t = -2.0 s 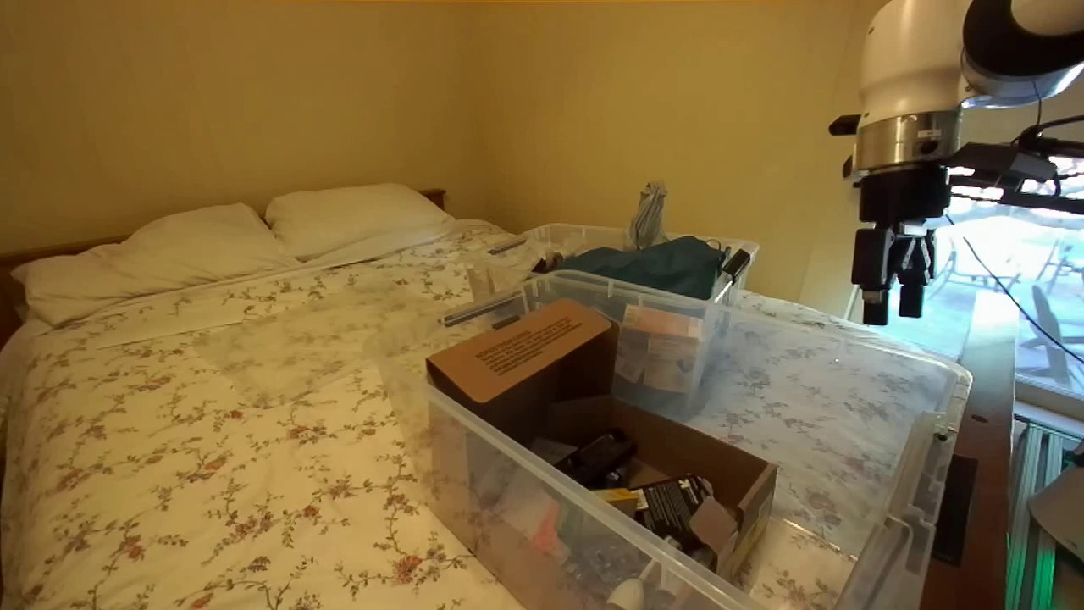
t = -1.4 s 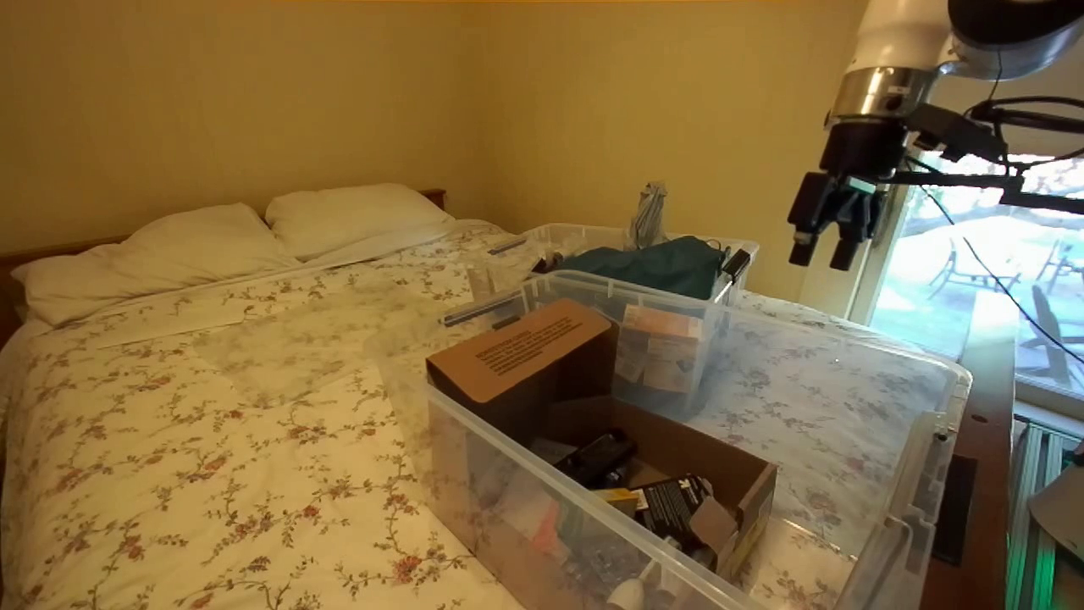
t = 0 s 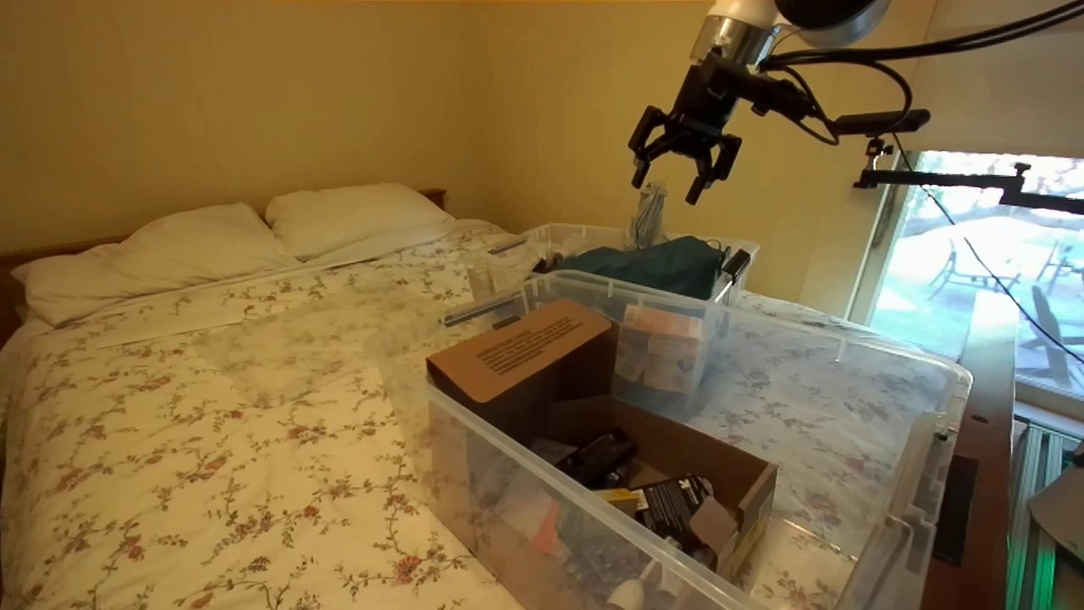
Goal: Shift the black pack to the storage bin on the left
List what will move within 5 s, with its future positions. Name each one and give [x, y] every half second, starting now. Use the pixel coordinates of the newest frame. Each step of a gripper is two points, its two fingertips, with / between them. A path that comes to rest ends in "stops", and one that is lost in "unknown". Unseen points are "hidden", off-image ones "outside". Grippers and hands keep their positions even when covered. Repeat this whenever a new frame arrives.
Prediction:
black Gillette razor pack: [522, 302] [522, 302] [522, 302] [522, 302] [522, 302] [521, 302] [522, 285] [526, 241] [530, 196] [531, 171] [541, 164]
gripper: [688, 202]/[637, 188] [652, 199]/[602, 184] [598, 232]/[553, 218] [590, 236]/[546, 223] [571, 256]/[532, 237] [554, 266]/[528, 252] [541, 258]/[534, 254] [539, 227]/[539, 226] [549, 166]/[548, 166] [550, 137]/[549, 137] [557, 140]/[556, 139]

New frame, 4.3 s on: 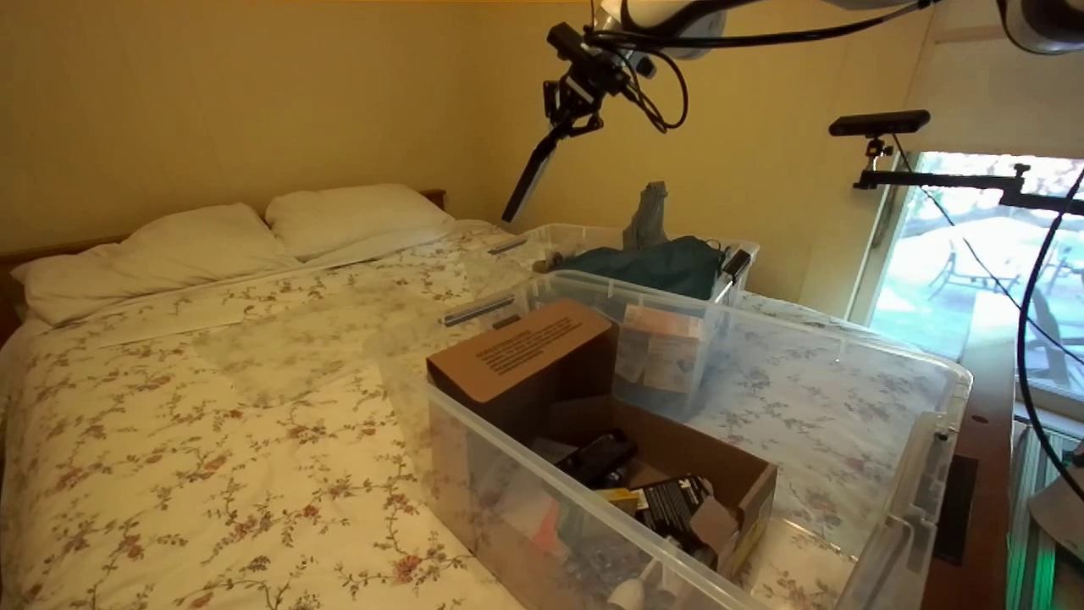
black Gillette razor pack: [532, 173] [530, 168] [556, 159] [589, 152] [639, 184] [656, 204] [718, 252] [765, 344] [710, 365] [668, 403] [642, 462]
gripper: [550, 146]/[549, 145] [556, 138]/[555, 138] [560, 133]/[560, 132] [612, 111]/[612, 110] [673, 145]/[673, 144] [667, 159]/[666, 159] [712, 189]/[711, 188] [733, 273]/[732, 273] [691, 270]/[691, 269] [630, 335]/[630, 335] [612, 374]/[606, 371]

